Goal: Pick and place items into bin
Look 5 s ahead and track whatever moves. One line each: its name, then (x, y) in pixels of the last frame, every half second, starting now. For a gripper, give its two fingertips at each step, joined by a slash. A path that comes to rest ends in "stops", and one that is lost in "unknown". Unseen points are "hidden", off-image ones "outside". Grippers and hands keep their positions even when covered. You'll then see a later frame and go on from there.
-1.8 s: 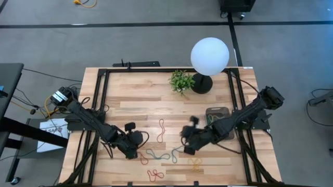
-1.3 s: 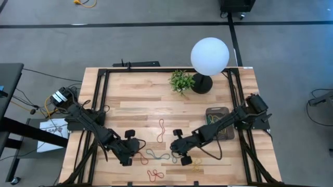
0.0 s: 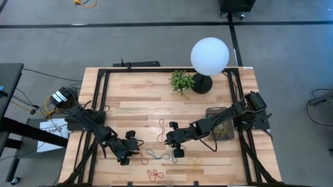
red rubber band: (139, 157) (139, 152) (139, 146) (145, 139) (150, 135) (152, 135) (153, 135) (160, 133) (178, 130) (197, 126) (216, 119)
robot's left gripper: (139, 151)/(139, 154) (140, 152)/(140, 155) (142, 148)/(142, 148) (150, 134)/(150, 134) (154, 132)/(154, 132) (157, 131)/(157, 131) (157, 131)/(157, 131) (156, 130)/(157, 132) (156, 129)/(156, 133) stops
robot's right gripper: (165, 144)/(165, 143) (165, 144)/(165, 143) (161, 138)/(161, 136) (157, 134)/(158, 132) (158, 133)/(158, 131) (158, 133)/(158, 131) (158, 132)/(158, 132) (158, 132)/(158, 132) (168, 125)/(168, 125) (188, 118)/(188, 118) (208, 115)/(208, 115)

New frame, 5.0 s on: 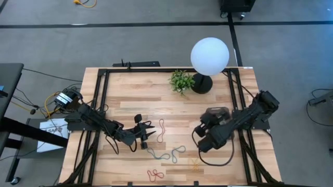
red rubber band: (216, 119) (220, 122) (218, 126) stops
teal rubber band: (158, 154) (158, 154) (158, 154) (158, 154) (158, 154) (158, 154) (158, 154) (158, 153) (158, 146) (158, 143) (158, 141)
robot's left gripper: (155, 127)/(156, 131) (155, 127)/(156, 131) (155, 127)/(156, 131) (155, 127)/(156, 131) (155, 137)/(155, 141) (155, 143)/(154, 147) (155, 154)/(154, 157) (155, 156)/(155, 157) (155, 141)/(155, 141) stops
robot's right gripper: (208, 115)/(208, 115) (224, 120)/(224, 120) (219, 120)/(221, 119) (214, 120)/(216, 119) (186, 140)/(187, 137) (178, 147)/(179, 144) (177, 144)/(177, 141) (177, 143)/(177, 141) (167, 142)/(167, 139) (157, 142)/(156, 140) (156, 143)/(156, 140)

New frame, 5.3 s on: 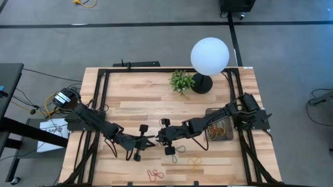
teal rubber band: (159, 142) (159, 142) (159, 142) (159, 141) (158, 140) (166, 136) (189, 130) (211, 125) (212, 124) stops
robot's left gripper: (155, 145)/(155, 145) (156, 142)/(156, 142) (157, 140)/(157, 140) (157, 140)/(157, 140) (157, 137)/(157, 140) stops
robot's right gripper: (156, 142)/(156, 139) (157, 143)/(156, 140) (156, 142)/(156, 139) (157, 141)/(157, 140) (157, 139)/(157, 139) (165, 125)/(165, 125) (201, 115)/(201, 115) (209, 121)/(209, 121) (215, 124)/(216, 124) (215, 126)/(217, 124) (211, 125)/(212, 124)

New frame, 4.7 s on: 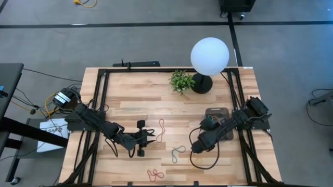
red rubber band: (155, 175) (155, 175) (155, 175) (155, 175) (155, 175) (155, 175) (155, 175) (155, 175) (155, 175) (156, 175) (153, 163)
robot's left gripper: (155, 137)/(155, 140) (155, 137)/(156, 140) (152, 152)/(150, 156) (149, 159)/(147, 163) (150, 160)/(148, 164) (154, 170)/(152, 173) (154, 173)/(152, 176) (154, 173)/(151, 177) (153, 169)/(151, 174) (152, 170)/(151, 172) (150, 155)/(150, 156)
robot's right gripper: (216, 127)/(218, 126) (199, 124)/(200, 122) (172, 152)/(172, 150) (171, 153)/(171, 151) (171, 153)/(171, 150) (171, 153)/(171, 150) (171, 153)/(171, 150) (171, 153)/(171, 150) (171, 155)/(171, 152) (172, 155)/(171, 153) (169, 155)/(168, 153)

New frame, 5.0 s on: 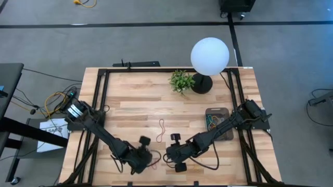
red rubber band: (153, 163) (156, 151) (155, 149) (154, 146) (154, 146) (156, 147) (163, 144) (189, 132) (211, 122) (219, 122) (219, 122)
robot's left gripper: (150, 155)/(150, 156) (153, 145)/(153, 145) (154, 141)/(154, 141) (153, 137)/(153, 137) (154, 137)/(154, 137) (153, 139)/(153, 139) (153, 138)/(153, 142) stops
robot's right gripper: (169, 155)/(168, 153) (158, 142)/(158, 140) (156, 138)/(157, 136) (154, 142)/(154, 139) (154, 140)/(154, 138) (157, 139)/(157, 139) (167, 131)/(167, 131) (201, 120)/(201, 120) (225, 122)/(225, 122) (229, 125)/(229, 124) (220, 123)/(220, 123)

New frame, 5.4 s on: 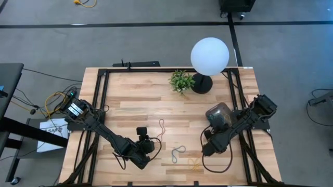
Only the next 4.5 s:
teal rubber band: (215, 120) hidden hidden (211, 128) stops
red rubber band: (219, 122) (213, 127) stops
red rubber band: (161, 131) (161, 131) (161, 131) (161, 131) (161, 131) (161, 131) (161, 131) (161, 131) (160, 133) (159, 141)
grey plastic bin: (223, 121) (219, 128) stops
robot's left gripper: (153, 139)/(154, 143) (153, 139)/(154, 143) (153, 139)/(154, 143) (154, 142)/(154, 147) (157, 146)/(157, 150) (160, 144)/(160, 148) (160, 139)/(161, 142) (158, 138)/(160, 141) (159, 144)/(159, 144) (158, 147)/(158, 147)
robot's right gripper: (222, 126)/(224, 126) (211, 133)/(214, 131) (211, 131)/(214, 129) (216, 136)/(219, 135) (205, 136)/(207, 133) (183, 152)/(183, 148) (182, 152)/(182, 148) (181, 152)/(182, 148) (178, 144)/(178, 140) (167, 151)/(167, 147)

